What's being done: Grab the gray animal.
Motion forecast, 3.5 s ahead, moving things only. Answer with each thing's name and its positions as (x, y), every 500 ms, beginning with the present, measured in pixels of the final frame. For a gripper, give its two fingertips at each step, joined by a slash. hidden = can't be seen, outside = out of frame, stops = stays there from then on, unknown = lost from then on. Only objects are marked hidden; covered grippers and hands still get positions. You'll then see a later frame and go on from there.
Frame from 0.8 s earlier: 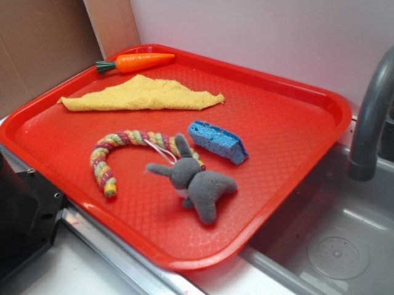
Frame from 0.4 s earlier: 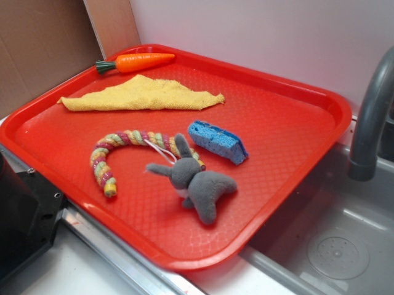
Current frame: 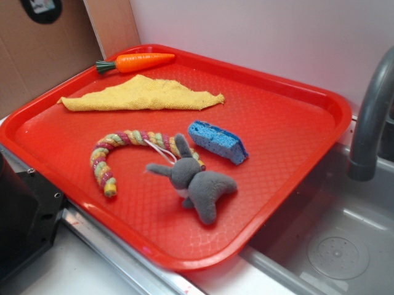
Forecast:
gray plush bunny: (196, 182) (196, 182) (196, 182) (196, 182) (196, 183) (198, 176) (181, 145) (148, 92)
robot's right gripper: outside/(56, 17) (132, 23)/(116, 55) (184, 77)/(149, 113) (206, 136)/(173, 174) (215, 176)/(185, 219) (210, 180)/(193, 214) (200, 167)/(188, 196) (149, 81)/(157, 105)

